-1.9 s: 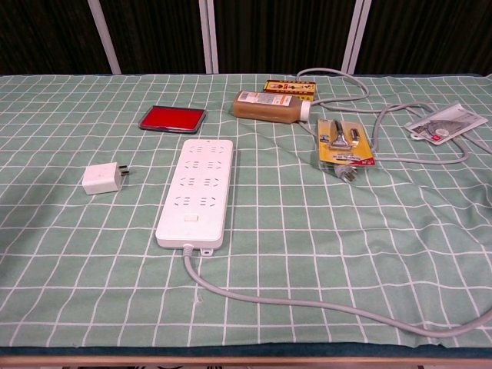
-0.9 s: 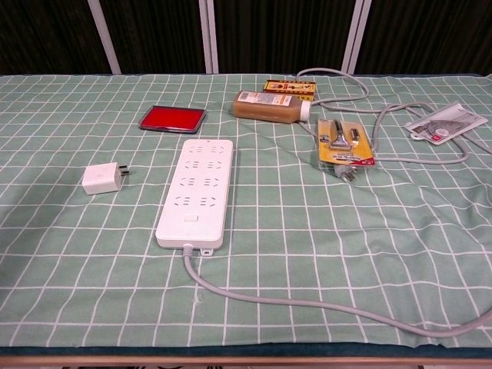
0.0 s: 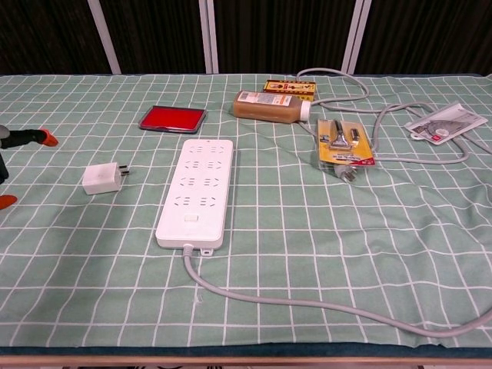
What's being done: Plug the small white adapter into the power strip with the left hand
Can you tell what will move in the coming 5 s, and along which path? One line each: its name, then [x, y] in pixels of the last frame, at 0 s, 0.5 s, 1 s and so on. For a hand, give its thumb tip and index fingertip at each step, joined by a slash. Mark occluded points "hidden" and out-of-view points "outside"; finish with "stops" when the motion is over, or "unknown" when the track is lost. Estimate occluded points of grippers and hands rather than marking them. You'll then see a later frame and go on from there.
small white adapter: [103, 178] [103, 178] [103, 178] [103, 180] [105, 184] [110, 186] stops
left robot hand: [15, 199]/[55, 143] [55, 213]/[91, 164] [63, 220]/[97, 172] [62, 227]/[98, 177] [65, 235]/[103, 182] [78, 242]/[115, 190] [83, 245]/[119, 196] [68, 242]/[107, 191] [34, 236]/[79, 185] [16, 233]/[62, 185] [36, 233]/[77, 188]

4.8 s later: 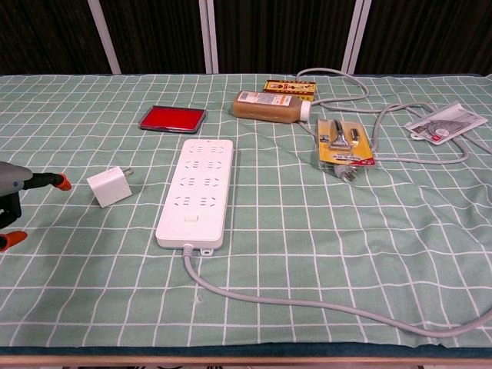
small white adapter: [110, 187] [112, 187] [121, 181] [135, 171] stops
left robot hand: [25, 234]/[69, 188] [52, 230]/[90, 188] [66, 216]/[102, 178] [77, 205]/[113, 157] [77, 202]/[111, 140] [76, 200]/[108, 128] [78, 166]/[90, 107] [98, 175]/[101, 129] [117, 181]/[119, 143] [126, 183]/[125, 150] [129, 184]/[128, 152]

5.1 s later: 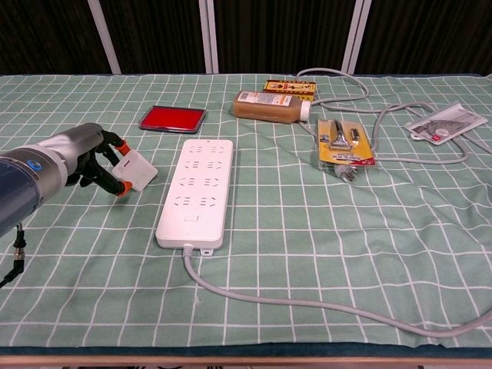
small white adapter: [135, 171] [135, 171] [124, 154] [122, 114] [149, 96] [180, 115] [187, 128] [188, 140] [188, 142] [187, 144] [189, 146]
left robot hand: [130, 184]/[128, 153] [128, 180]/[128, 154] [114, 158]/[118, 136] [109, 115]/[122, 93] [136, 94]/[156, 74] [168, 113]/[186, 95] [176, 125]/[194, 109] [178, 137]/[194, 120] [178, 138]/[194, 122] [177, 140]/[194, 124] [179, 141]/[196, 126]

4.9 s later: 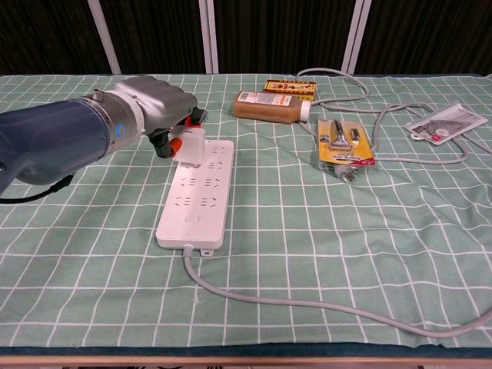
small white adapter: [188, 145] [192, 147] [189, 150] [189, 154] [190, 155] [186, 156] stops
left robot hand: [178, 141]/[195, 126] [182, 141]/[199, 127] [179, 148]/[195, 131] [178, 152]/[195, 135] [180, 155]/[196, 136] [168, 170]/[194, 136] [166, 163]/[196, 114] [214, 119]/[208, 85] [243, 113]/[211, 94] [232, 128]/[200, 109] [232, 133]/[201, 116]

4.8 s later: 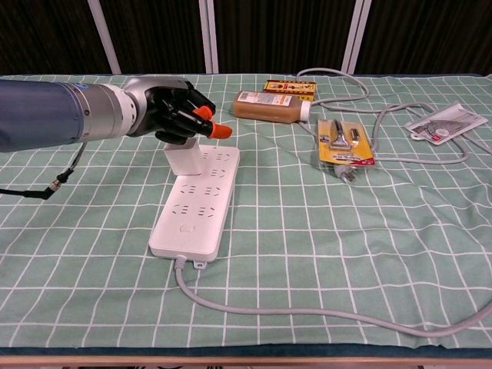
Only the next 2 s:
left robot hand: [231, 132]/[199, 115] [235, 135]/[204, 117] [238, 139]/[208, 121] [239, 139]/[210, 121] [238, 133]/[210, 115]

